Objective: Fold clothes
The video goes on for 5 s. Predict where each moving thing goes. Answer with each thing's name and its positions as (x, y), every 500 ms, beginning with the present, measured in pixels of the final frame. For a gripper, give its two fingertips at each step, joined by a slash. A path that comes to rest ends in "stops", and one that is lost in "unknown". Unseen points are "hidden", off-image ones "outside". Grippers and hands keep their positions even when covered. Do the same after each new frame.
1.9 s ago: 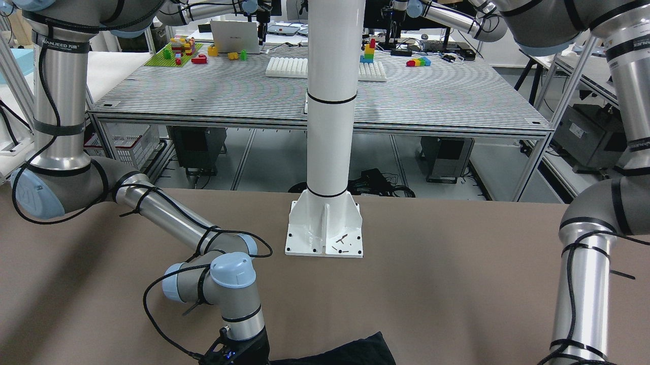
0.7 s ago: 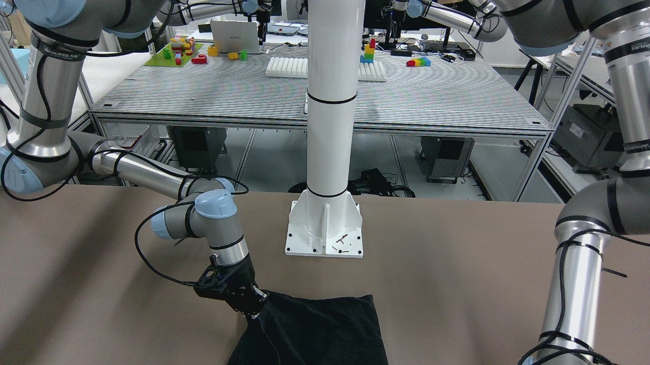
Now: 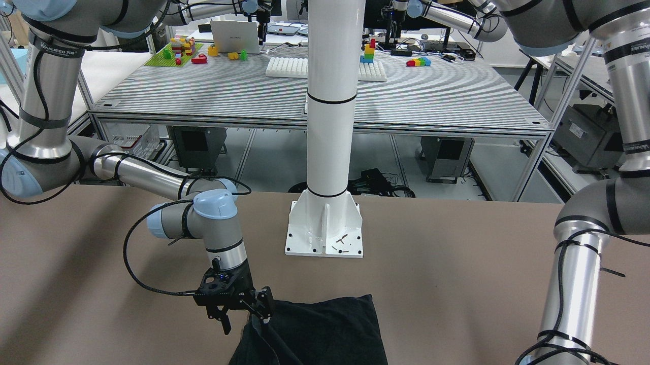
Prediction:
black garment: (315, 333) (315, 333) (315, 333) (315, 333) (315, 333) (315, 333) (310, 331) (305, 330) (300, 328) stops
left gripper: (226, 334)/(267, 320) (237, 338)/(270, 326) (247, 342)/(274, 332) (251, 344)/(275, 335) (250, 344)/(274, 336) (250, 345)/(273, 337) (245, 337)/(262, 331) (239, 330)/(250, 325) (234, 323)/(241, 320) (231, 321)/(251, 314) (230, 319)/(257, 310)

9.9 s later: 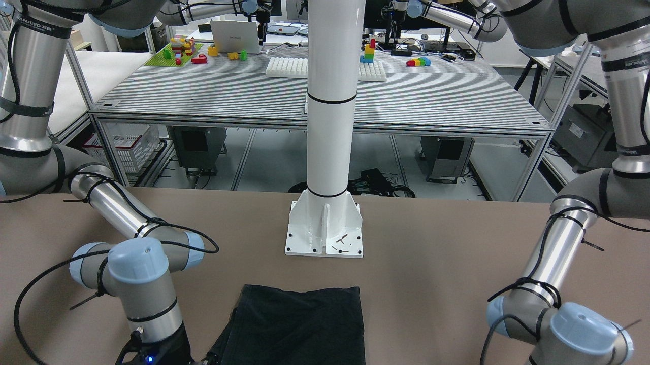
left gripper: outside outside (235, 333)/(265, 336) (235, 333)/(265, 336) (236, 333)/(265, 336) (234, 333)/(264, 337) (232, 333)/(262, 337) (230, 326)/(256, 331) (228, 319)/(251, 324) (229, 314)/(248, 318) (234, 311)/(248, 313)
right gripper: outside outside (365, 305)/(388, 309) (355, 297)/(376, 300) (345, 288)/(364, 291) (346, 292)/(358, 295) (347, 296)/(351, 298) stops

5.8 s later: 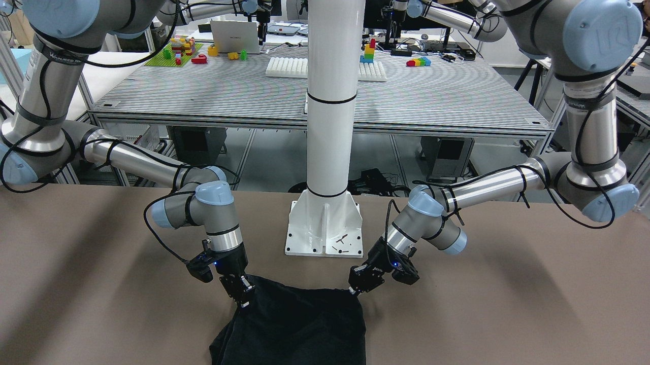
black garment: (295, 325) (301, 312) (300, 312) (285, 329) (270, 340) (255, 351) (251, 357) (252, 358) (250, 357) stops
left gripper: (243, 306)/(248, 304) (252, 281)/(258, 279) (248, 284)/(254, 282) outside outside outside outside outside outside outside outside
right gripper: (350, 292)/(354, 294) (360, 268)/(364, 270) (358, 276)/(363, 279) outside outside outside outside outside outside outside outside

